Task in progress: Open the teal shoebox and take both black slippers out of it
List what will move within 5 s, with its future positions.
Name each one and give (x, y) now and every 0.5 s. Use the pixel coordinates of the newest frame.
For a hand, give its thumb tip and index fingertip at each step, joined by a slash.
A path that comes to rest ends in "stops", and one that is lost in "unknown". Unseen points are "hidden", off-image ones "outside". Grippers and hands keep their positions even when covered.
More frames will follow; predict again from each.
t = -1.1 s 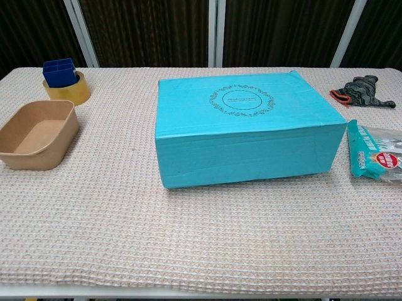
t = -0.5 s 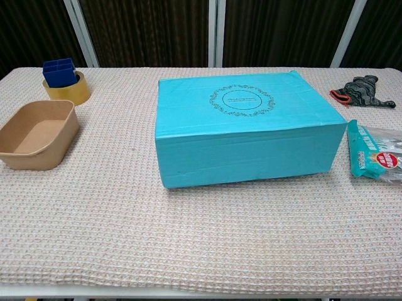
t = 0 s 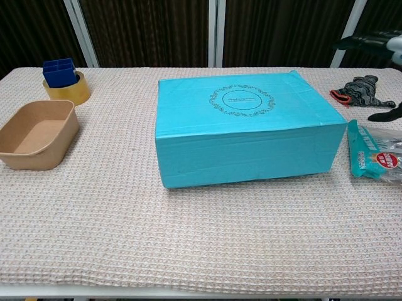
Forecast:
teal shoebox: (245, 128) (222, 127) (207, 128) (206, 128) (199, 123) (204, 106) (215, 103) (211, 114) stops
right robot hand: (369, 119)/(335, 46) (321, 139)/(274, 68) (310, 142)/(268, 71) (291, 136)/(254, 82) (284, 120)/(253, 89) (293, 81)/(281, 59) (318, 28)/(314, 37) (347, 11)/(358, 13) (290, 57)/(291, 13) (237, 119)/(202, 61) (216, 125)/(177, 87)

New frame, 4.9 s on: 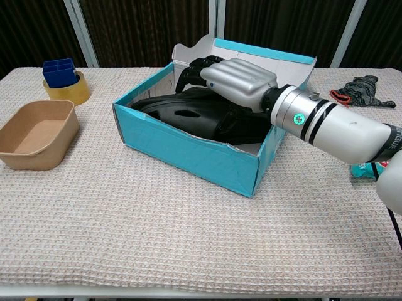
black slipper: (208, 122) (193, 100) (278, 38) (351, 79) (349, 93) (349, 93) (349, 93) (349, 93) (349, 92) stops
black slipper: (202, 112) (203, 114) (203, 114) (203, 113) (202, 113) (202, 113) (202, 113) (202, 113) (204, 112) (199, 93) (147, 54)
left robot hand: outside outside outside outside outside outside (142, 88)/(171, 42) (172, 121)/(194, 83) (177, 123)/(190, 91) (180, 106)/(187, 74) (128, 72)/(128, 31)
right robot hand: (217, 132)/(178, 92) (210, 97)/(172, 67) (295, 34)/(267, 1) (383, 82)/(352, 37) (386, 108)/(358, 49) outside outside outside outside outside outside

